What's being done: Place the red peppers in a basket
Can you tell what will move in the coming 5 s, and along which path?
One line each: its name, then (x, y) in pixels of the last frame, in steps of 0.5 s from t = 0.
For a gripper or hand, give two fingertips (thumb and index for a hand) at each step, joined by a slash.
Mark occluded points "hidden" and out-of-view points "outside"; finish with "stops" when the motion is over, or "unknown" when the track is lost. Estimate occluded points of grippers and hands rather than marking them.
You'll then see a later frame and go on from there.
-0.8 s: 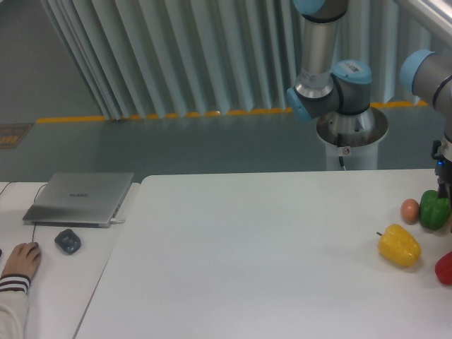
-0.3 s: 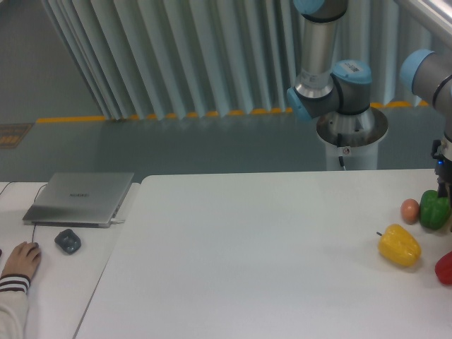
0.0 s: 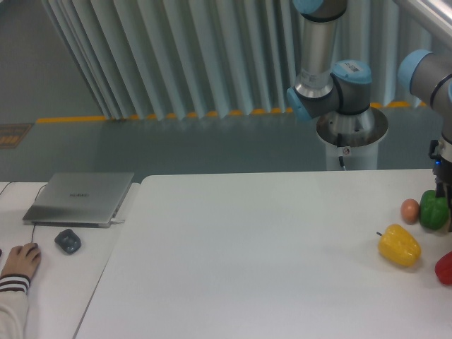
red bell pepper: (448, 268) (448, 268) (448, 268) (448, 268) (448, 268) (448, 268) (448, 268) (449, 259) (449, 251) hidden hidden
gripper: outside/(441, 197) (447, 238)/(425, 208) (449, 246)/(425, 218) outside/(443, 242) outside/(442, 243) outside/(442, 247) outside/(441, 250) outside/(450, 259) outside/(450, 229) outside outside

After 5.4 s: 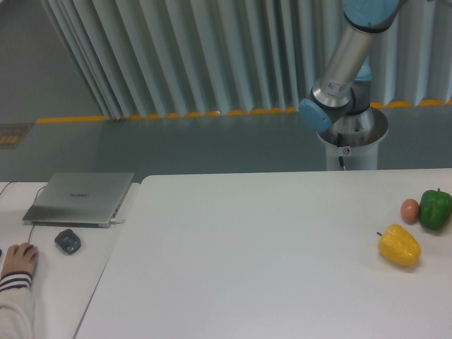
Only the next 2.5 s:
human hand: (8, 254)/(16, 245) (7, 261)/(16, 252) (7, 268)/(16, 260) stops
gripper: outside outside outside outside outside/(448, 207) outside/(446, 208)

